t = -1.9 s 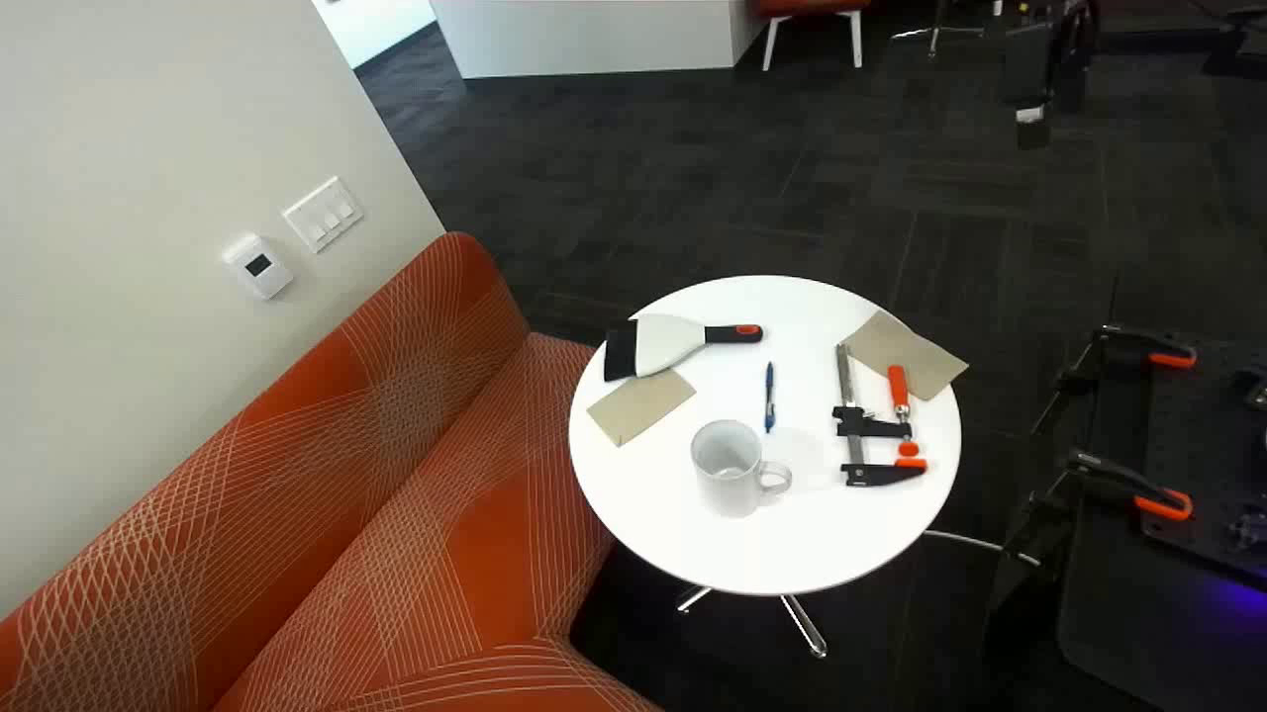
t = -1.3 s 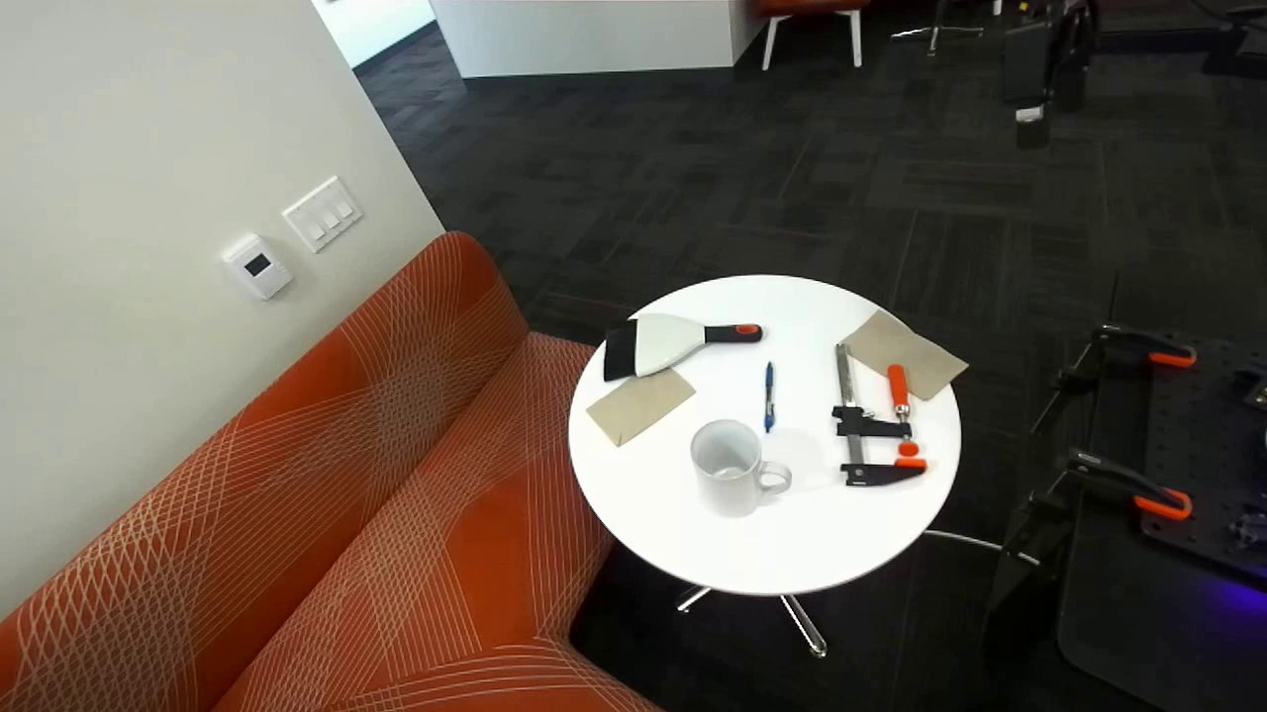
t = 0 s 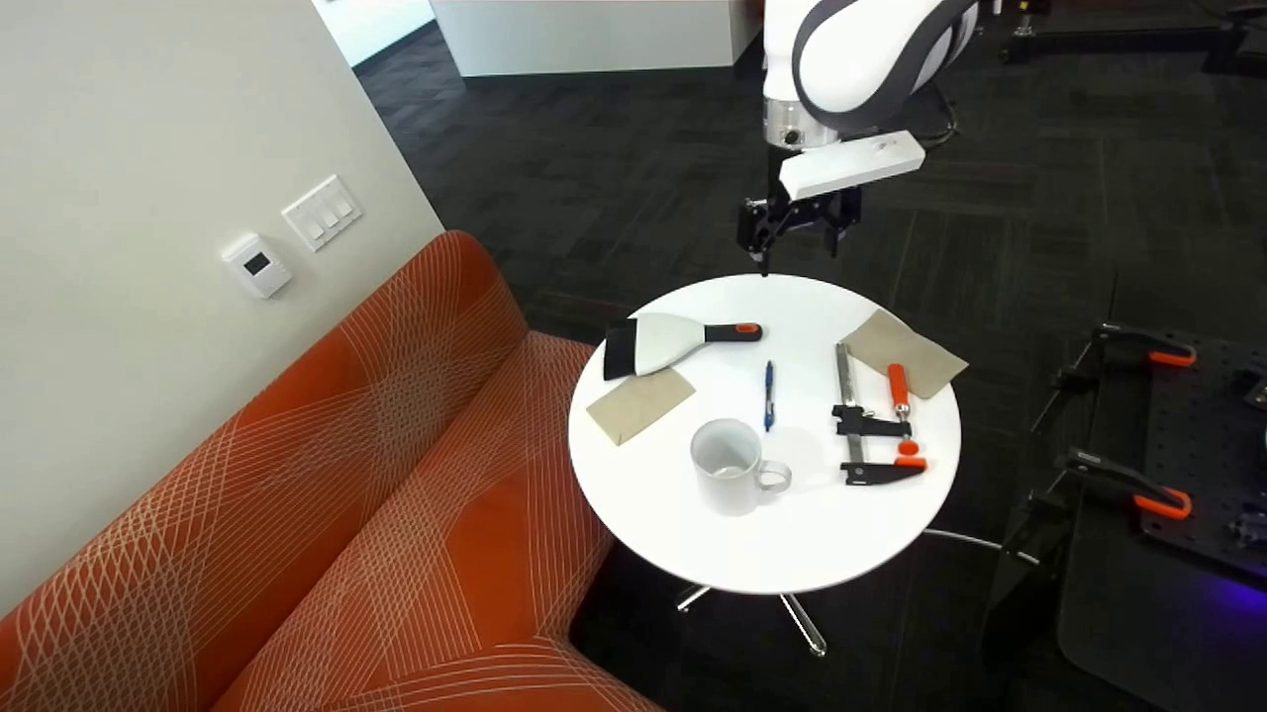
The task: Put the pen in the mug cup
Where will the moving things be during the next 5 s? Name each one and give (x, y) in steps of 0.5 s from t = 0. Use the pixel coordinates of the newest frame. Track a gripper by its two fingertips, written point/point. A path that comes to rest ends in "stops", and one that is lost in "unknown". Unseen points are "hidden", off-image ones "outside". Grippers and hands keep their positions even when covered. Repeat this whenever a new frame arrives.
blue pen: (768, 398) (768, 398) (768, 398) (768, 398) (768, 398) (768, 398) (768, 398) (768, 398) (758, 396) (756, 366) (767, 335)
gripper: (826, 257)/(765, 274) (819, 276)/(759, 292) (816, 283)/(757, 299) (791, 310)/(736, 320) (785, 341)/(731, 351) (786, 358)/(734, 367) (789, 361)/(737, 369) (771, 367)/(744, 371) (758, 368)/(752, 369) (741, 339)/(734, 341) (730, 306)/(724, 310)

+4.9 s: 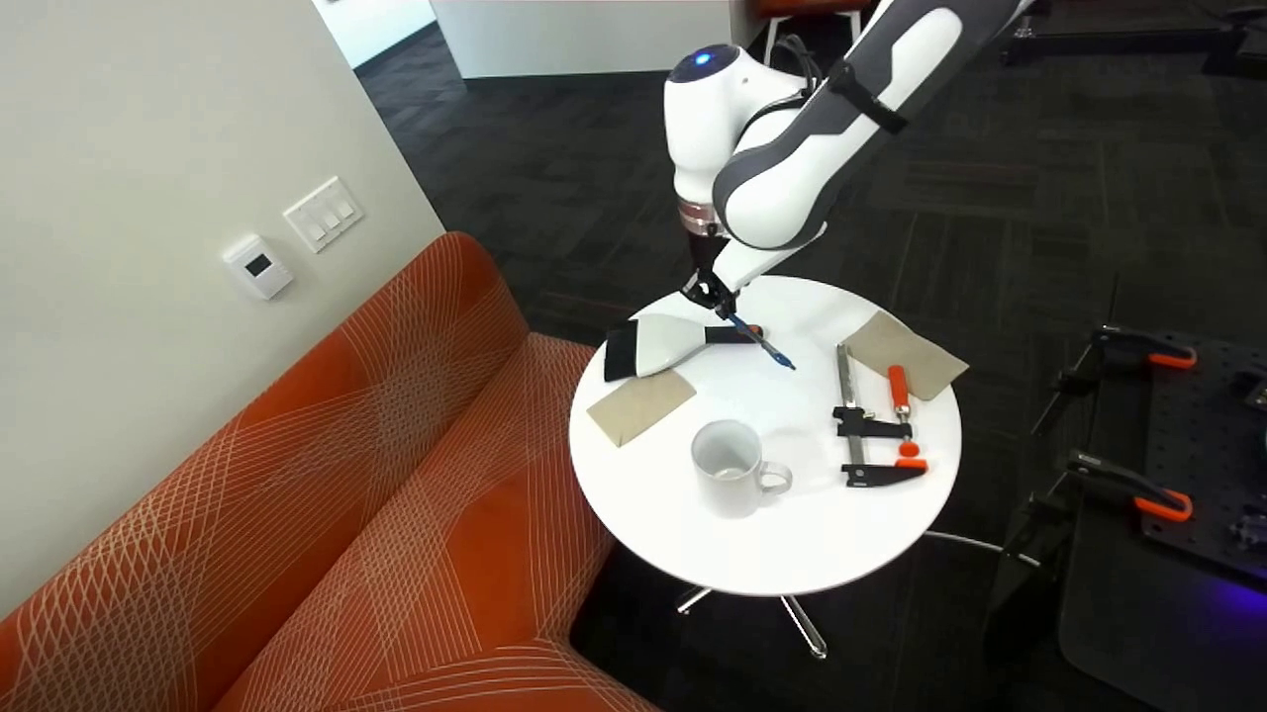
blue pen: (760, 340) (806, 304) (811, 300) (814, 297) (795, 307) (771, 330) (743, 357) (718, 387) (717, 407) (722, 416) (718, 427)
gripper: (729, 309)/(723, 313) (753, 287)/(749, 293) (758, 288)/(755, 295) (758, 291)/(756, 297) (739, 305)/(740, 311) (725, 338)/(730, 343) (709, 366)/(717, 370) (692, 389)/(701, 392) (702, 402)/(713, 404) (704, 406)/(715, 408) (698, 417)/(708, 419)

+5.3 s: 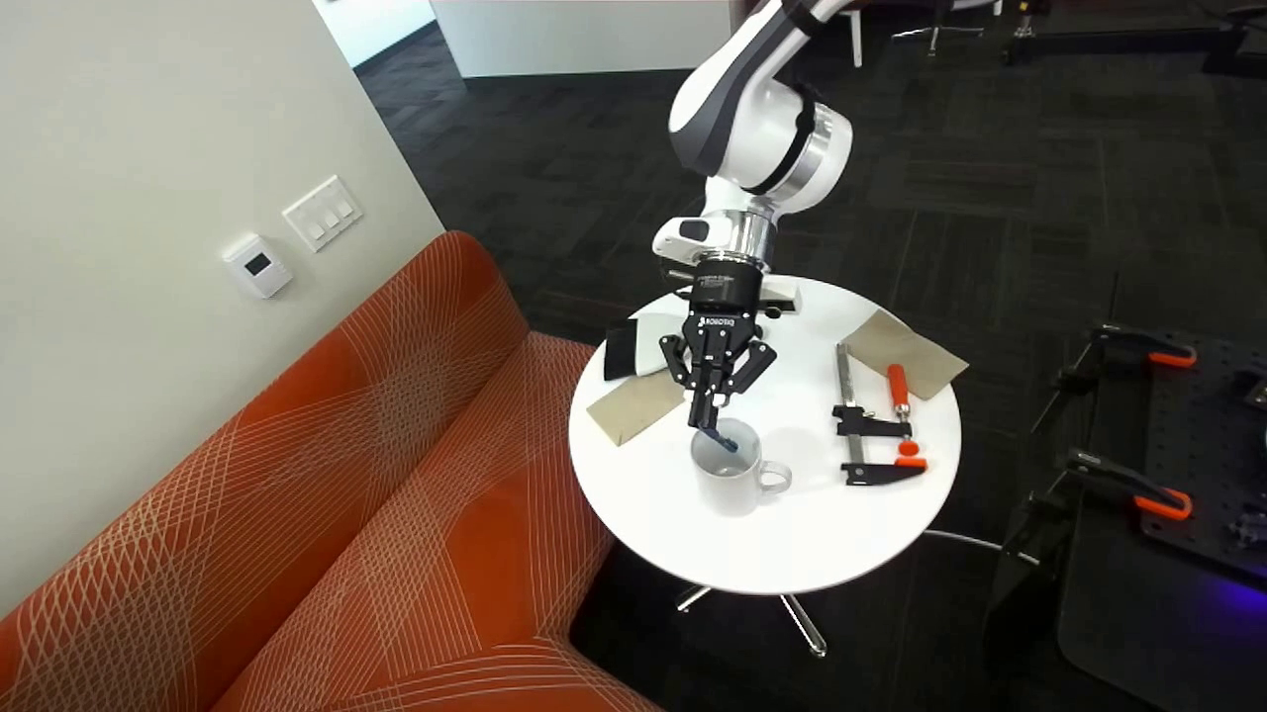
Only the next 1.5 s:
blue pen: (717, 435) (722, 452) (717, 473) (723, 478)
gripper: (698, 428)/(707, 430) (705, 444)/(714, 446) (690, 440)/(717, 449) (665, 424)/(729, 445)

